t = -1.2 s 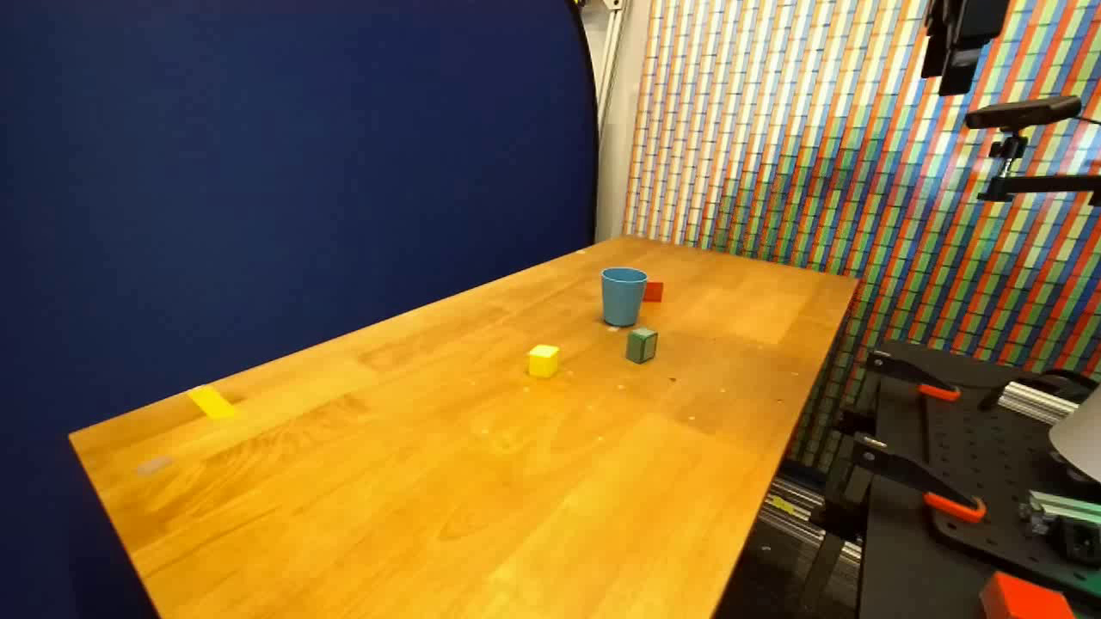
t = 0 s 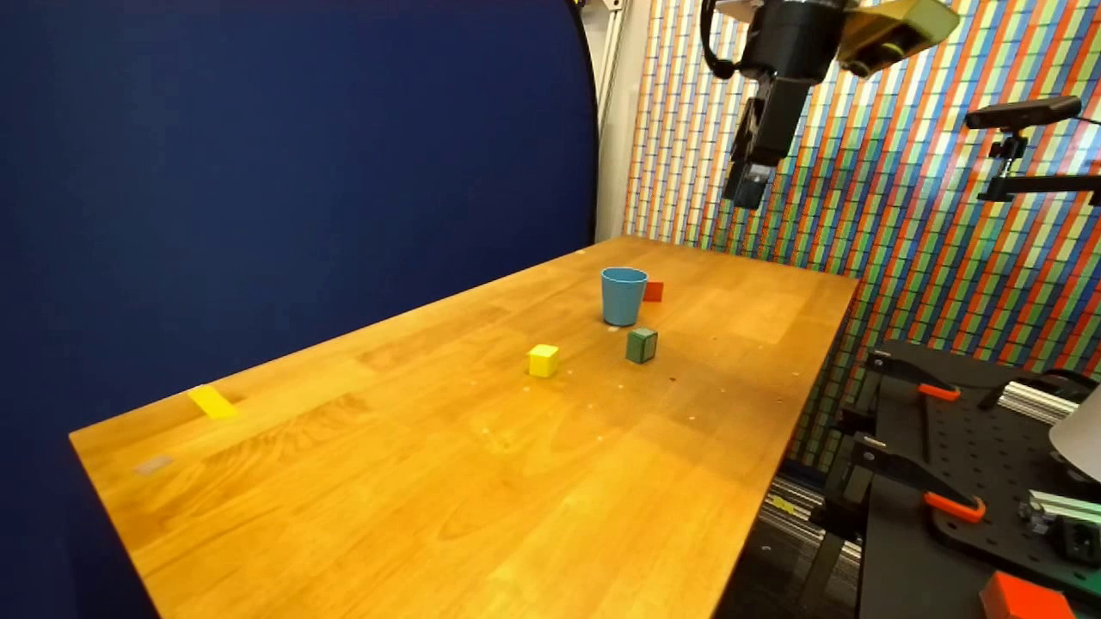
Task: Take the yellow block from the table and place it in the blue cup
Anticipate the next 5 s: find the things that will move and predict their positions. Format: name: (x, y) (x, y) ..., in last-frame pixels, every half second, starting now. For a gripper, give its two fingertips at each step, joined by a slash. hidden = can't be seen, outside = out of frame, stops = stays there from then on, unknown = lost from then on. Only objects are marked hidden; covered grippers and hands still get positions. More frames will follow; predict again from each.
yellow block: (544, 361) (544, 361) (544, 361) (544, 361) (544, 361) (544, 361) (545, 361) (551, 353) (566, 310) (594, 251) (619, 242)
gripper: (732, 197)/(745, 206) (660, 280)/(668, 298) (570, 327)/(561, 355) (533, 352)/(516, 380) (540, 349)/(515, 376) (556, 357)/(525, 382) (566, 366)/(550, 378) (568, 366)/(555, 376) (583, 318)/(569, 327) (615, 255)/(599, 261) (641, 251)/(625, 257)

